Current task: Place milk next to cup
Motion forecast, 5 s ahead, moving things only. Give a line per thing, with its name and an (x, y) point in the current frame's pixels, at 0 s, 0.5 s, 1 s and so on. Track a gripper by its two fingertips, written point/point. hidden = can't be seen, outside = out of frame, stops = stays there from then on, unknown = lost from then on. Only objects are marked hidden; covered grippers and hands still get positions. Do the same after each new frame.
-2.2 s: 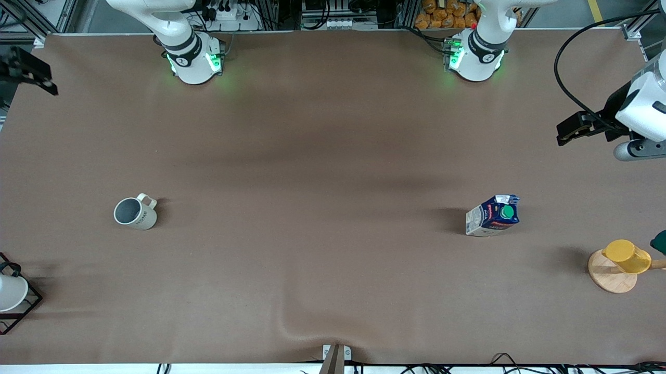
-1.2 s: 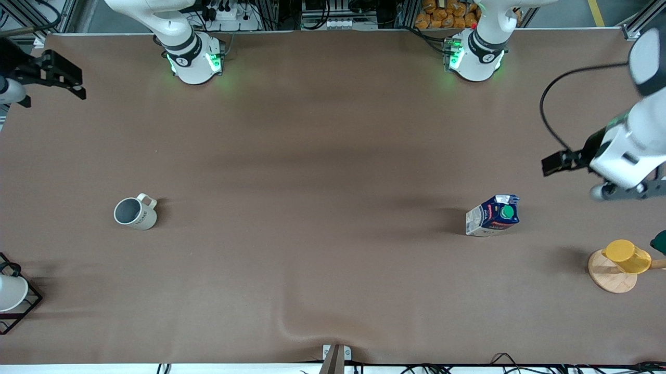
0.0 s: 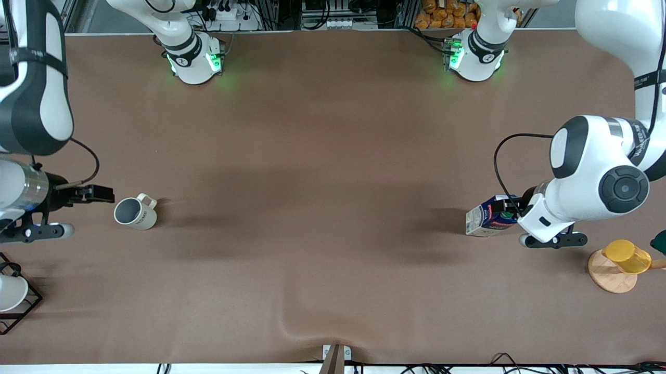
grey mug: (135, 212) (135, 212) (135, 212) (135, 212) (136, 212) (137, 212) (141, 216) (162, 226) (208, 229) (269, 223) (308, 218)
blue and white milk carton: (492, 215) (492, 215) (492, 215) (492, 215) (493, 214) (498, 212) (506, 205) (507, 196) (502, 191) (499, 185) (493, 181)
robot's left gripper: (496, 209)/(531, 207) (491, 210)/(524, 208) (491, 209)/(523, 207) (495, 209)/(518, 208) (498, 209)/(516, 208) (504, 205)/(520, 204) (516, 195)/(533, 194) (515, 182)/(533, 182) (510, 176)/(529, 176) (508, 170)/(526, 170) (504, 164)/(523, 164)
robot's right gripper: (73, 203)/(111, 199) (52, 221)/(87, 215) (65, 234)/(97, 227) (74, 235)/(105, 227) (80, 235)/(110, 227) (103, 225)/(129, 215) (115, 224)/(125, 221) (135, 231)/(136, 231) (189, 229)/(190, 229) (257, 220)/(258, 221) (310, 211)/(311, 212)

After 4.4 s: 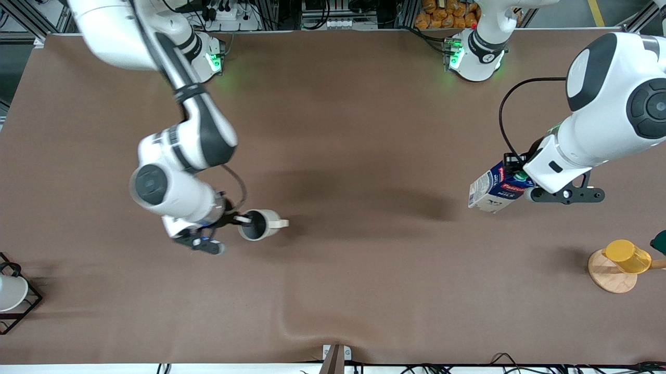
grey mug: (261, 224) (301, 219) (334, 214) stops
blue and white milk carton: (501, 186) (494, 182) (487, 178) (470, 174) (446, 170) (406, 166) (365, 162) (353, 168) (344, 174) (338, 178) (337, 178)
robot's left gripper: (508, 171)/(526, 171) (505, 164)/(524, 165) (496, 162)/(514, 163) (483, 156)/(501, 158) (453, 146)/(470, 146) (402, 140)/(419, 139) (359, 142)/(373, 141) (344, 153)/(359, 152) (337, 159)/(353, 158) (333, 166)/(348, 164) (324, 166)/(354, 163)
robot's right gripper: (243, 221)/(244, 222) (305, 212)/(306, 212) (319, 210)/(320, 210) (315, 207)/(331, 212) (297, 199)/(325, 211) (245, 194)/(277, 205) (163, 205)/(197, 212) (113, 203)/(153, 205) (90, 192)/(130, 192) (68, 166)/(108, 165) (58, 167)/(101, 166)

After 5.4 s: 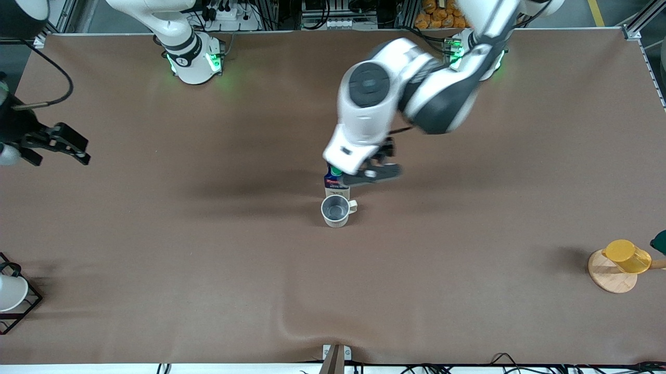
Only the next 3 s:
robot's left gripper: (342, 166)/(377, 160) (448, 179)/(487, 167) (546, 172)/(585, 165) (553, 164)/(592, 159) (553, 145)/(594, 140) (556, 137)/(599, 133) (559, 134)/(603, 130)

